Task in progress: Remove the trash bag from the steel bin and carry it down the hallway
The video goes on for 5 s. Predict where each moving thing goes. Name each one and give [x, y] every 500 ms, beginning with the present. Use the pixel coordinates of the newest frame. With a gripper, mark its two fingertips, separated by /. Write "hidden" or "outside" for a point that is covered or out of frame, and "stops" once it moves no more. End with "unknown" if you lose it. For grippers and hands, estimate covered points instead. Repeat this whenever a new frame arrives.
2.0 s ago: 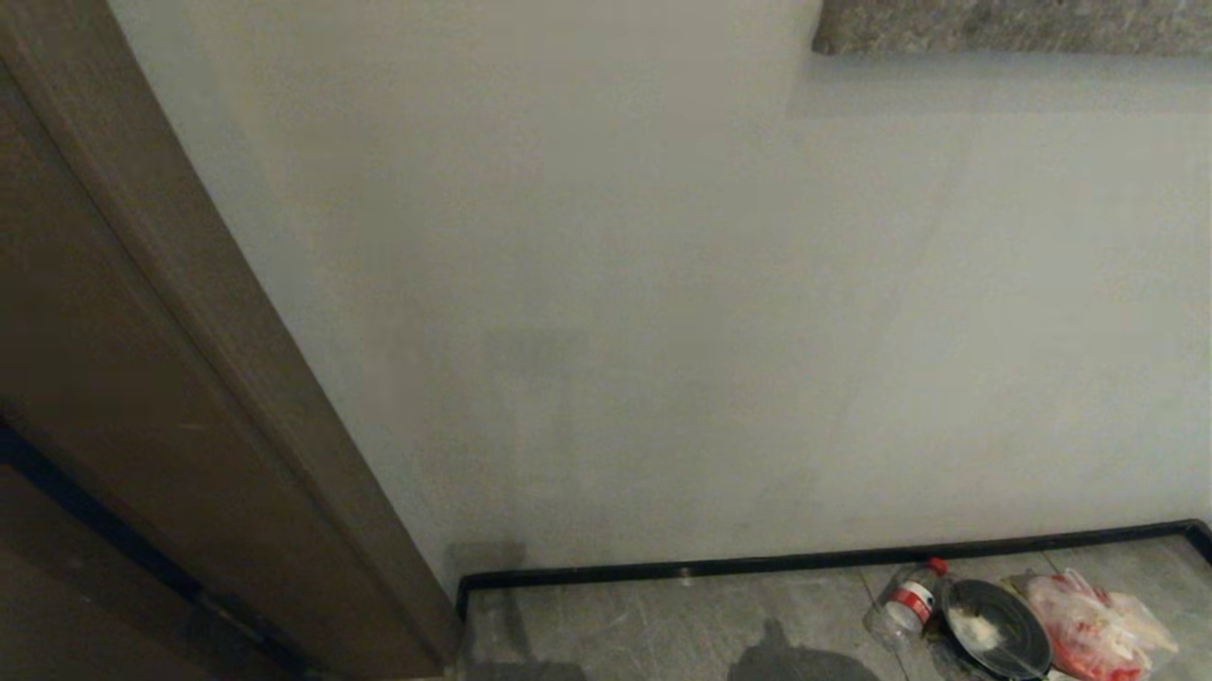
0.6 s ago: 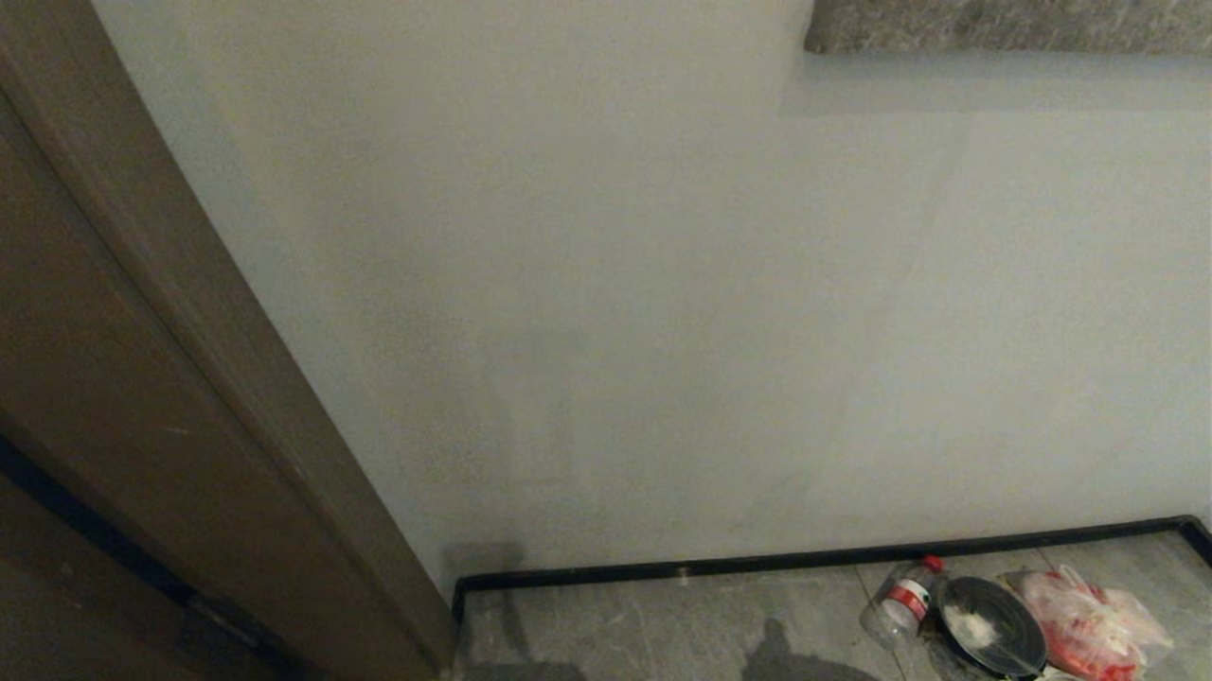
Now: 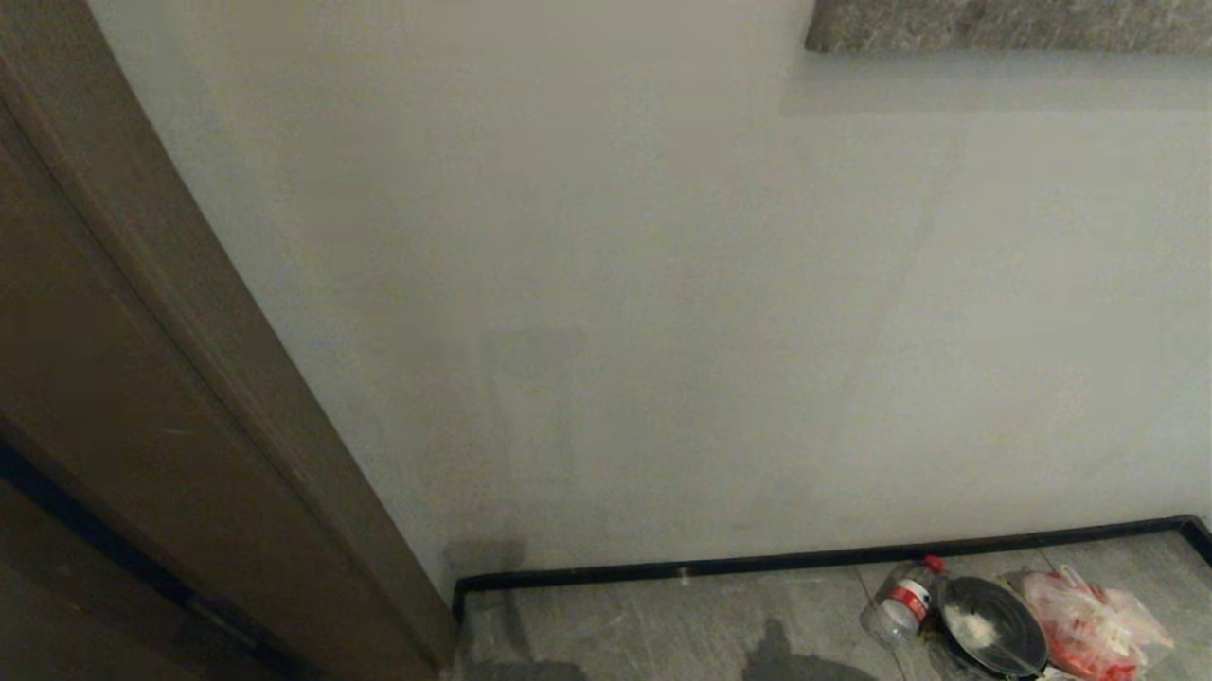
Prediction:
white plastic trash bag with green print: hidden hidden hidden [994, 675] [1040, 664] [1031, 621] [991, 588] [955, 592] [936, 596] [943, 600] [950, 604]
robot's right gripper: outside outside outside outside outside [1178, 542]/[1182, 541] [1120, 569]/[1136, 567] [1061, 573]/[1141, 559] [1071, 567]/[1179, 548] [1095, 559]/outside [1069, 567]/[1195, 561]

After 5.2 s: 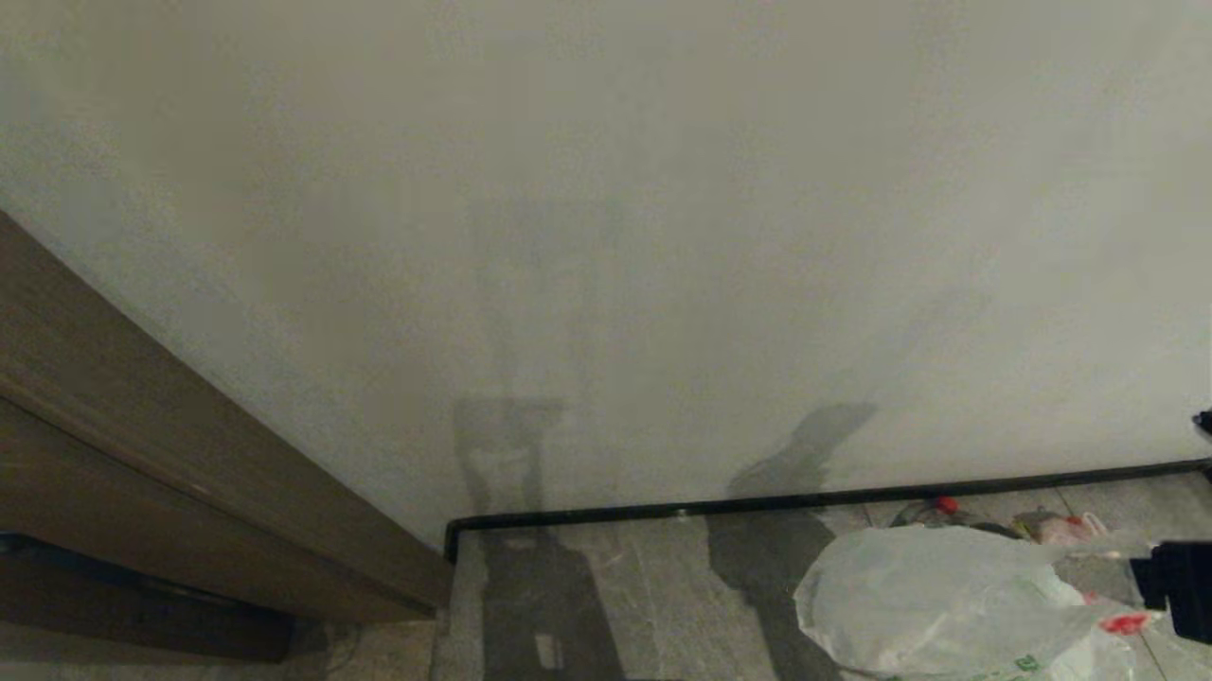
white plastic trash bag with green print: [953, 605] [952, 607] [949, 603] [971, 606] [932, 620] [904, 619] [876, 618] [850, 616] stops
robot's right gripper: [1059, 566]/[1185, 563] [1058, 557]/[1185, 551] [1073, 550]/[1202, 542] [1064, 550]/[1197, 538] [1049, 596]/[1178, 566] [1058, 617]/[1188, 596] [1045, 599]/[1171, 583] [1001, 523]/[1116, 509] [1020, 551]/[1142, 548] [1152, 619]/outside outside

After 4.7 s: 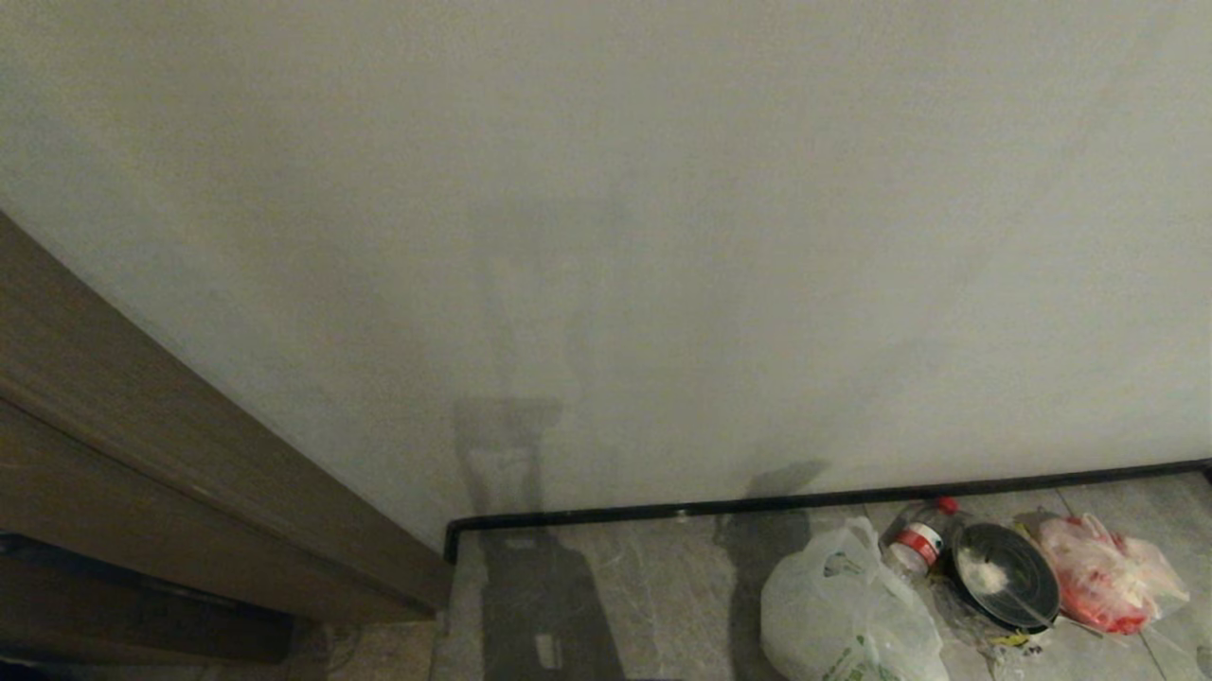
white plastic trash bag with green print: [850, 611] [850, 611] [850, 611] [850, 611] [850, 611] [850, 611] [850, 611] [849, 612] [845, 618] [840, 629] [836, 637]

